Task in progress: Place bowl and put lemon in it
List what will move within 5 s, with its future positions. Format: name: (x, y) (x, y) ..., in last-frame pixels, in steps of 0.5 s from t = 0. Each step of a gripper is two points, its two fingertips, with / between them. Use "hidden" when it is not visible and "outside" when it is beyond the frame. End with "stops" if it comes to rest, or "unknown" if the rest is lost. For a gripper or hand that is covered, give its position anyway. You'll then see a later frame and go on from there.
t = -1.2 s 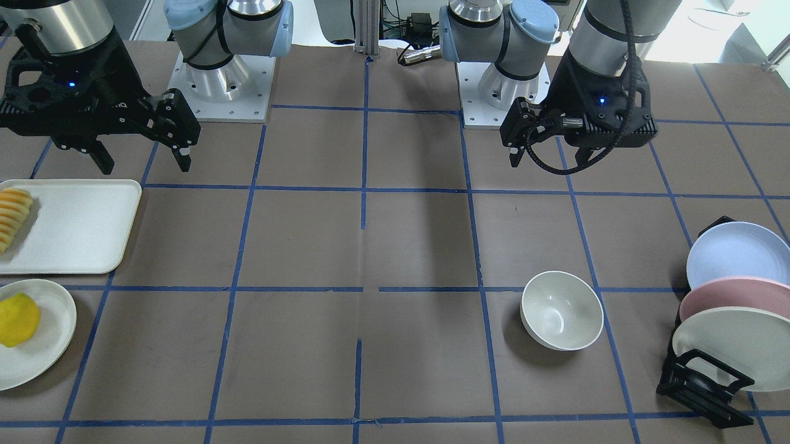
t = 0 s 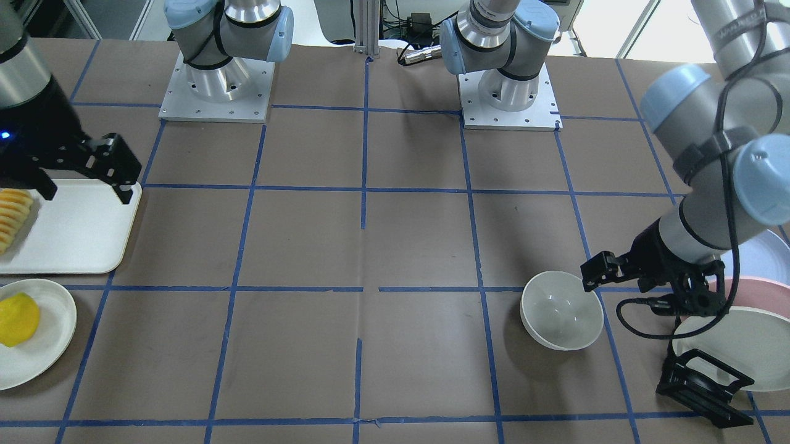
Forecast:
white bowl: (562, 311) (562, 311) (562, 311) (561, 313) (560, 315) (515, 305) (464, 293) (412, 281) (367, 280) (357, 282) (357, 286)
yellow lemon: (16, 319) (16, 319) (16, 319) (16, 319) (16, 319) hidden hidden hidden (95, 201) (179, 206) (285, 211)
robot's left gripper: (636, 286)/(586, 286) (626, 316)/(581, 314) (610, 318)/(573, 317) (590, 321)/(587, 321) (592, 318)/(592, 318) (593, 313)/(593, 313) (571, 309)/(571, 309) (456, 288)/(456, 288) (397, 284)/(397, 284) (393, 285)/(393, 285) (435, 286)/(401, 284)
robot's right gripper: (127, 199)/(56, 195) (32, 265)/outside (19, 308)/outside (45, 317)/outside (42, 316)/(5, 321) (13, 316)/outside outside outside (95, 192)/(54, 192) (241, 203)/(203, 199) (319, 207)/(283, 201)

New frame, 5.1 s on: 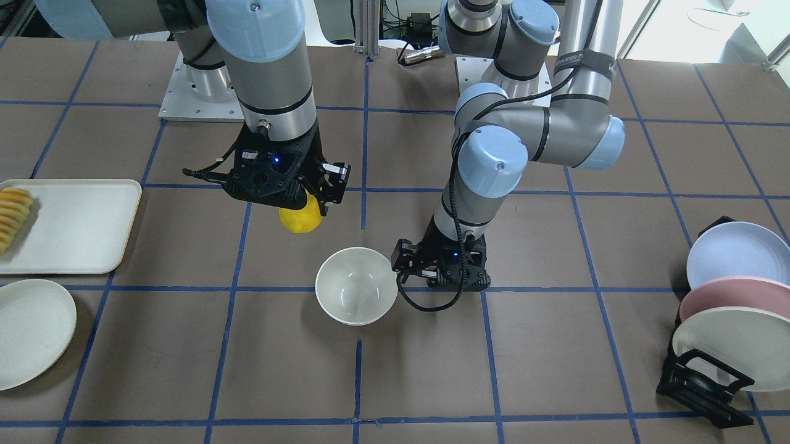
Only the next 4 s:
yellow lemon: (300, 212) (322, 243) (344, 273) (360, 296) stops
robot's left gripper: (444, 283)/(406, 282) (527, 242)/(476, 238) (559, 187)/(502, 183) (563, 178)/(505, 174) (572, 170)/(512, 167) (573, 168)/(513, 165) (573, 168)/(513, 165) (573, 168)/(513, 165) (575, 174)/(515, 171)
robot's right gripper: (322, 209)/(286, 203) (362, 250)/(329, 247) (381, 287)/(352, 286) (378, 294)/(349, 293) (382, 284)/(336, 283) (346, 207)/(291, 202) (280, 144)/(218, 137) (222, 146)/(156, 143) (215, 147)/(149, 143)

